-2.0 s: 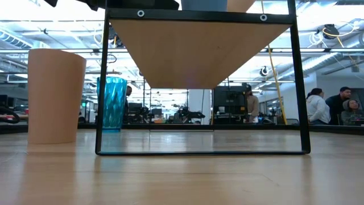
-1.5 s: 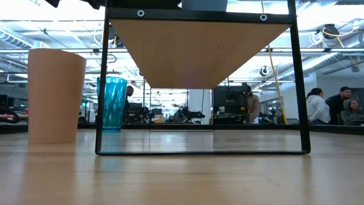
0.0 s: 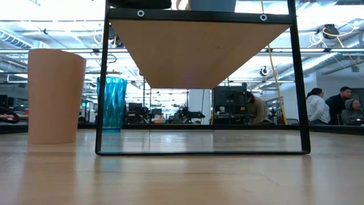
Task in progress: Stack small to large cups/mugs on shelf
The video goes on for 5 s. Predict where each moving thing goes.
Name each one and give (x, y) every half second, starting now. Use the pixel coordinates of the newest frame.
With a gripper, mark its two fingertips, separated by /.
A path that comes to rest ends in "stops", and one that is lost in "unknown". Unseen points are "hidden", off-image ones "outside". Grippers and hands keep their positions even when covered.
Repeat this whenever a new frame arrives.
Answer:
tan mug: (198, 3) (196, 3) (194, 3) (194, 3) (194, 3) (192, 3) (182, 2) hidden hidden hidden hidden
left gripper: (188, 11)/(176, 9) (179, 5)/(171, 3) (173, 2)/(166, 1) (179, 6)/(171, 5) (182, 9)/(173, 6) (179, 7)/(170, 5) (165, 1)/(156, 1) outside outside outside outside

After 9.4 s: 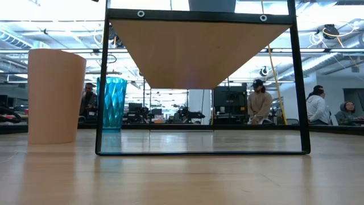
blue-gray cup: (213, 3) (213, 3) (213, 3) (216, 3) (221, 3) (226, 3) (226, 3) (225, 3) (223, 3) stops
right gripper: outside outside outside outside outside (247, 2)/(239, 2) (234, 3)/(225, 3) outside outside outside outside

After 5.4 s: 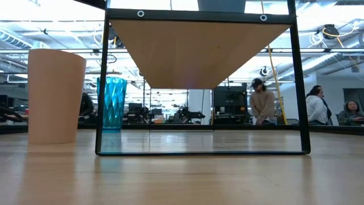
peach cup: hidden hidden hidden hidden hidden hidden hidden hidden (361, 57) (350, 37) (336, 12)

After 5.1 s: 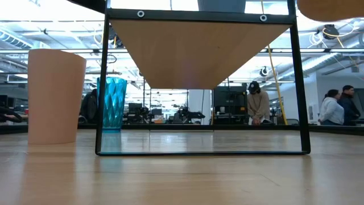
tan mug: hidden hidden hidden hidden hidden hidden hidden hidden (180, 2) (174, 2) (167, 3)

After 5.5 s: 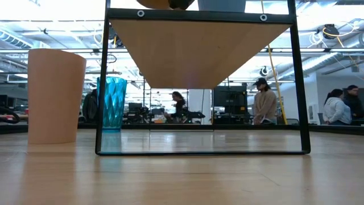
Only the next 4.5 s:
tan mug: (161, 3) (158, 3) (156, 3) (156, 2) (158, 1) (151, 0) hidden hidden hidden hidden

